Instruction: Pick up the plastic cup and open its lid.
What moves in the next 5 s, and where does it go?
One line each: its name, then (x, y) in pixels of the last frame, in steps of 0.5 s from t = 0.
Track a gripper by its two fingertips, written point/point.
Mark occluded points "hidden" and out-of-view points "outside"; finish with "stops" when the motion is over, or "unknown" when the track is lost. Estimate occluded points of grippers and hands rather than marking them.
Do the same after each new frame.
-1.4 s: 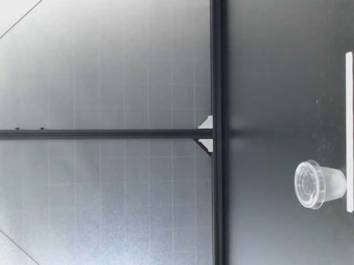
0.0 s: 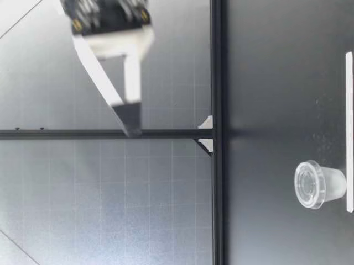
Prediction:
clear plastic cup with lid: (320, 184) (320, 184) (320, 184) (320, 184) (317, 184) (321, 181) (323, 180) (284, 168) (233, 156) (190, 150) (147, 144)
robot's left gripper: outside (263, 242)/(295, 264) (292, 214)/(328, 229) (301, 201)/(339, 214) (306, 194)/(344, 206) (304, 187)/(339, 197) (312, 183)/(341, 191) (299, 180)/(316, 184) (202, 152)/(210, 153) (151, 146)/(150, 147) (146, 147)/(144, 148)
robot's right gripper: (110, 114)/(110, 114) (184, 158)/(184, 158) (236, 173)/(236, 173) (269, 170)/(269, 170) (287, 165)/(287, 165) (303, 160)/(303, 160) (302, 163)/(302, 163) (219, 135)/(219, 135) (105, 82)/(99, 85) (139, 70)/(88, 81) (155, 99)/(100, 102)

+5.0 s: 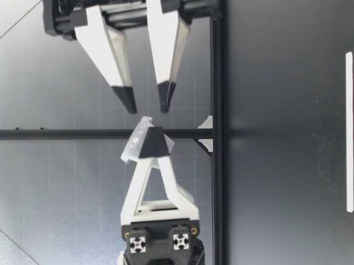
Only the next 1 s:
clear plastic cup with lid: (147, 144) (142, 144) (159, 151)
robot's left gripper: (146, 147)/(144, 148) (147, 148)/(146, 149) (161, 155)/(161, 157)
robot's right gripper: (155, 99)/(100, 102) (131, 109)/(79, 108) (105, 71)/(61, 67)

